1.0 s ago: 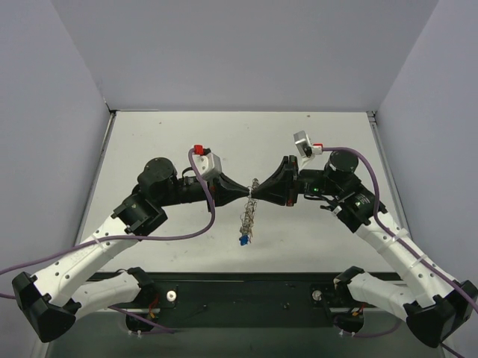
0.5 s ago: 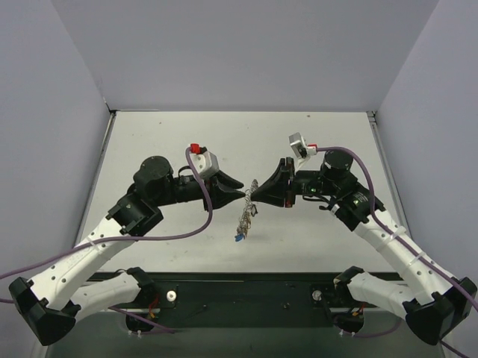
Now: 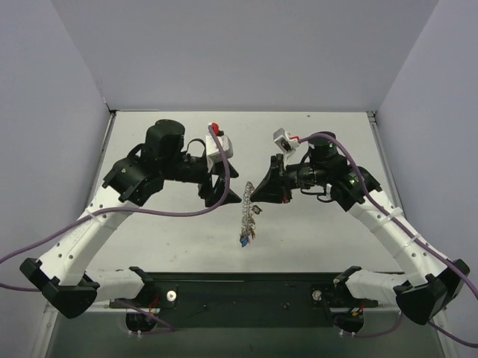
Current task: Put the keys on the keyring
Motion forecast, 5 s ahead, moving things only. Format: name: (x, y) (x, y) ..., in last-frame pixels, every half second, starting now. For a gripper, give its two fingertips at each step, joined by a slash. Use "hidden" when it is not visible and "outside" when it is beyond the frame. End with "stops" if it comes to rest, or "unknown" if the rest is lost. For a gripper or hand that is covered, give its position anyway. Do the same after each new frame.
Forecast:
large metal keyring with colored keys: (248, 212) (246, 231) (249, 226) (248, 226) (247, 229) (251, 227) (242, 226) (238, 224) stops
robot's left gripper: (238, 176)/(241, 199) (241, 197)/(241, 207) (248, 204)/(248, 213) (248, 205)/(248, 213) (250, 209)/(250, 210) (251, 211)/(251, 211) (238, 221)/(238, 221) (237, 212)/(237, 212) stops
robot's right gripper: (250, 199)/(250, 197) (248, 209)/(248, 207) (248, 210)/(248, 207) (249, 209)/(249, 206) (249, 208)/(249, 206) (253, 206)/(256, 197) (248, 205)/(254, 194) (242, 216)/(246, 207) (242, 213)/(243, 212) (240, 216)/(241, 215) (240, 217)/(241, 216)

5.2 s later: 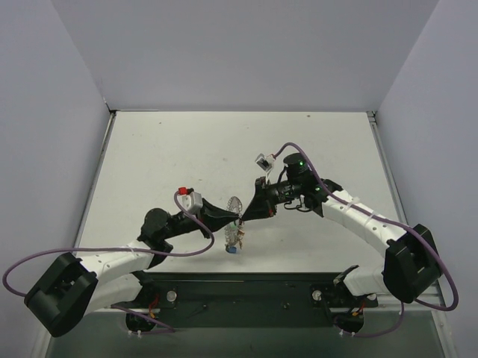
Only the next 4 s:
large metal keyring with colored keys: (235, 223) (236, 227) (248, 228) (249, 225) (257, 196) (258, 167) (257, 179) (257, 190) (257, 197)
robot's left gripper: (239, 215)/(239, 215) (243, 219)/(243, 219) (247, 219)/(247, 219) (249, 219)/(249, 219) (257, 181)/(257, 181) (258, 154)/(258, 154) (252, 190)/(254, 192) (237, 182)/(254, 193) (223, 191)/(244, 202)
robot's right gripper: (241, 219)/(241, 218) (242, 224)/(243, 222) (250, 221)/(253, 211) (262, 212)/(269, 197) (265, 207)/(276, 194) (269, 204)/(284, 192) (271, 205)/(287, 193) (269, 206)/(286, 194) (273, 195)/(295, 189)

